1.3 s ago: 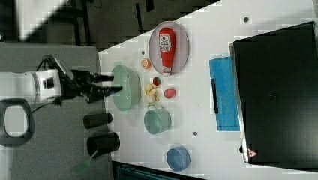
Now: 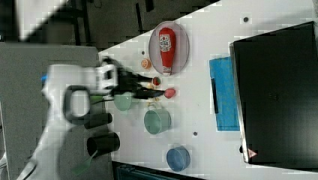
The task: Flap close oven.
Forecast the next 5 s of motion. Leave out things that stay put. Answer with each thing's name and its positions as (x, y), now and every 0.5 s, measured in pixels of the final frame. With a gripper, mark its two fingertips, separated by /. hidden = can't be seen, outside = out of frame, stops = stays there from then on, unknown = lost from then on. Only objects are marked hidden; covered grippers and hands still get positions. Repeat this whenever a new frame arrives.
blue oven door with black handle: (225, 94) (225, 94) (225, 94) (225, 94) (225, 94) (225, 94) (225, 94) (226, 95) (227, 96) (229, 96) (232, 97)
black two-finger gripper: (164, 93)/(154, 80) (193, 89)/(184, 82) (211, 82)/(201, 81) (219, 75)/(208, 77) (223, 72)/(212, 75) (224, 71)/(216, 73) (224, 70)/(219, 71) (225, 67)/(220, 68) (226, 64)/(223, 65) (230, 61)/(226, 63) (214, 61)/(209, 62)

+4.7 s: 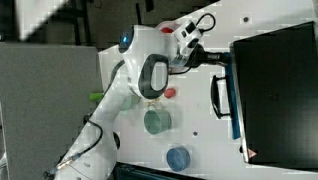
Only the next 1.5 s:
black two-finger gripper: (231, 59)/(228, 63) (201, 63)/(194, 62) (153, 73)/(142, 66) (99, 86)/(84, 72)

